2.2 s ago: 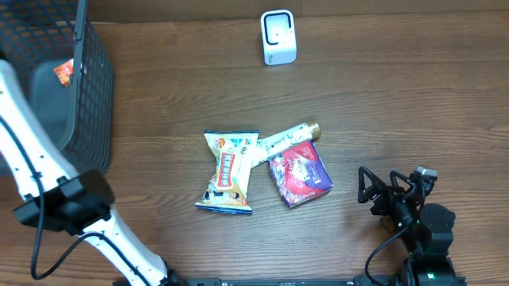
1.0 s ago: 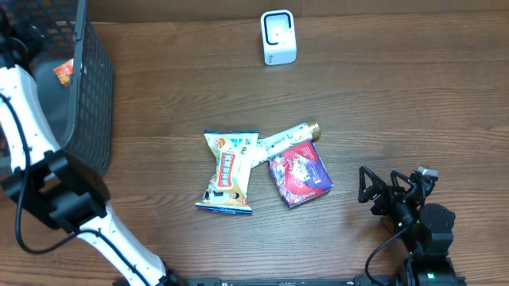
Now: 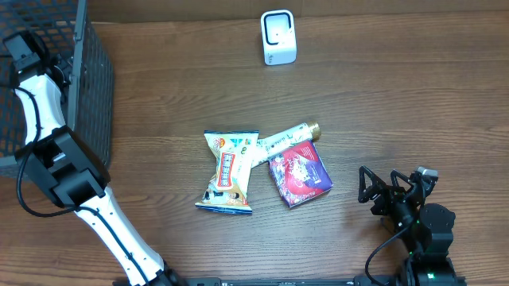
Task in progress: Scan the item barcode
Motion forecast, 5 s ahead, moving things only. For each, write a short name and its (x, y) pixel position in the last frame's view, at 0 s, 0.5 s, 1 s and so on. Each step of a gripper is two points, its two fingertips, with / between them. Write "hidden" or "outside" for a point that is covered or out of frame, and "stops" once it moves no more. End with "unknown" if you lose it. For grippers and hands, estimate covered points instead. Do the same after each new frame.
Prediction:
robot's left gripper: (46, 87)/(73, 64) (48, 88)/(74, 65) (64, 80)/(64, 80) (59, 79)/(59, 79) (2, 55)/(32, 29) (40, 53)/(40, 53) (51, 64)/(51, 63) (59, 75)/(59, 75) (52, 68)/(52, 68) (54, 52)/(54, 52) (63, 113)/(63, 113)

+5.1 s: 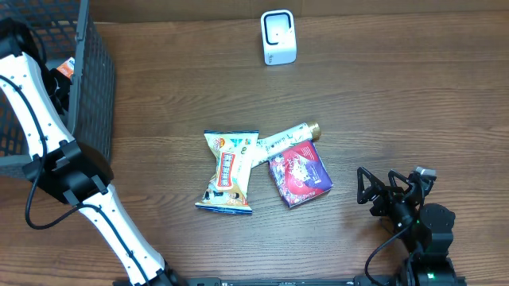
small orange tissue pack: (64, 72) (64, 72) (64, 72) (64, 72) (64, 72) (64, 72) (66, 76) (68, 79) (70, 82) (72, 86) (74, 90)
grey plastic basket: (49, 83) (49, 83) (49, 83) (49, 83) (49, 83) (49, 83) (50, 87) (52, 90) (54, 94) (56, 97) (57, 100)
robot's left gripper: (66, 112)/(66, 112) (44, 89)/(44, 89) outside outside (13, 101)/(13, 101) (45, 138)/(45, 138) (50, 156)/(50, 156) (51, 169)/(52, 169) (54, 173)/(54, 173) (30, 148)/(34, 141) (0, 98)/(27, 61)

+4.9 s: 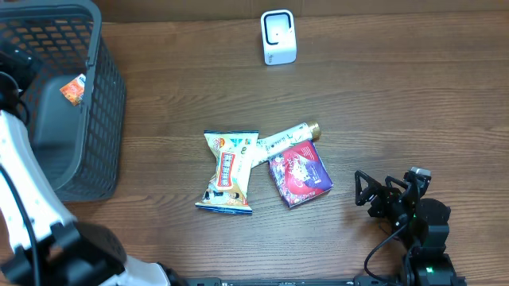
small orange tissue pack: (74, 90) (74, 90) (74, 90) hidden hidden hidden (69, 95) hidden hidden hidden (177, 25)
robot's left gripper: outside/(21, 60) (38, 101)/(66, 75) (63, 98)/(93, 78) (62, 105)/(91, 85) (72, 101)/(82, 93) (75, 106)/(75, 106) (22, 75)/(26, 72) (48, 107)/(80, 87) (71, 98)/(73, 96) (59, 92)/(60, 92) (87, 40)/(88, 40)

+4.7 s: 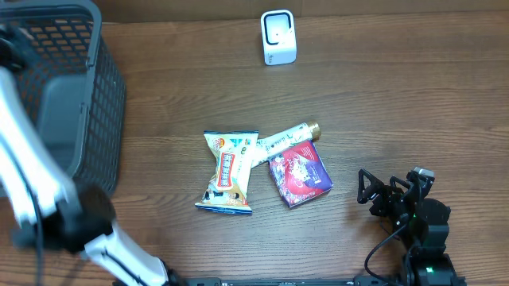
small orange tissue pack: hidden (177, 25) (266, 98) (328, 148) (333, 152) (331, 149) (335, 150) (333, 150) (332, 150) (326, 151) (321, 153)
robot's left gripper: (8, 51)/(8, 51) (172, 43)/(172, 43) (291, 118)/(291, 118) (318, 147)/(318, 147) (322, 152)/(322, 152) (323, 148)/(323, 148) (326, 149)/(326, 149) (324, 148)/(325, 148) (323, 148)/(323, 148) (318, 153)/(318, 153) (318, 138)/(318, 138)
robot's right gripper: (360, 172)/(390, 178) (355, 164)/(384, 161) (377, 140)/(400, 119) (387, 151)/(409, 165) (382, 157)/(384, 163) (363, 139)/(357, 160) (360, 141)/(352, 161) (352, 136)/(346, 154) (348, 137)/(342, 154) (348, 139)/(342, 154) (337, 144)/(332, 162)

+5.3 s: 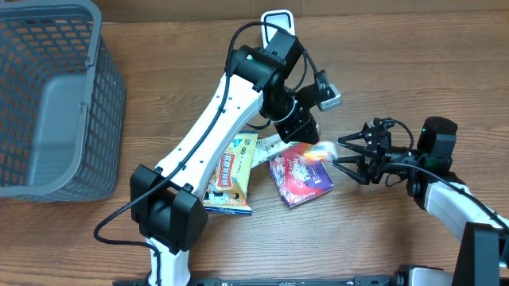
small orange tissue pack: (320, 153) (296, 143) (296, 143) (296, 143) (296, 143) (296, 143) (297, 144) (296, 144) (294, 143) (290, 142) (286, 140)
robot's left gripper: (316, 138)/(316, 138) (310, 135)/(310, 135) (215, 16)/(254, 36) (197, 16)/(238, 32) (193, 20)/(235, 36) (193, 24)/(234, 39) (193, 24)/(234, 39) (189, 27)/(231, 41) stops
robot's right gripper: (337, 143)/(332, 160) (335, 140)/(334, 164) (339, 144)/(358, 165) (307, 134)/(331, 151) (302, 134)/(318, 155) (304, 133)/(315, 154) (296, 134)/(307, 155) (299, 135)/(309, 152) (294, 138)/(302, 153) (290, 136)/(300, 156) (289, 137)/(297, 154)

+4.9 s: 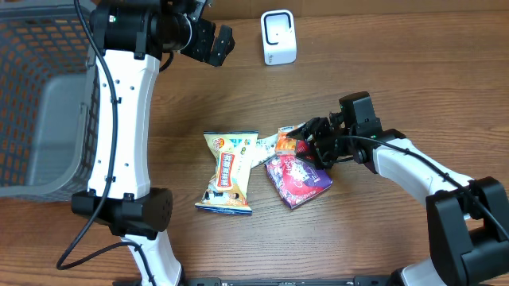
small orange tissue pack: (287, 141) (285, 139) (285, 139) (285, 138) (285, 138) (285, 138) (289, 135) (294, 132) (298, 130) (302, 127) (310, 114)
robot's left gripper: (188, 30)/(230, 45) (188, 30)/(230, 45) (188, 30)/(230, 45) (188, 30)/(230, 45) (188, 30)/(230, 45) (188, 30)/(230, 45) (187, 31)/(228, 45) (180, 33)/(223, 48) (179, 39)/(221, 53) stops
robot's right gripper: (288, 136)/(296, 154) (290, 127)/(302, 145) (290, 121)/(305, 137) (287, 125)/(300, 139) (286, 127)/(298, 140) (283, 134)/(294, 145) (288, 138)/(290, 140) (290, 133)/(290, 134) (306, 132)/(306, 133) (307, 129)/(307, 130) (314, 108)/(314, 108)

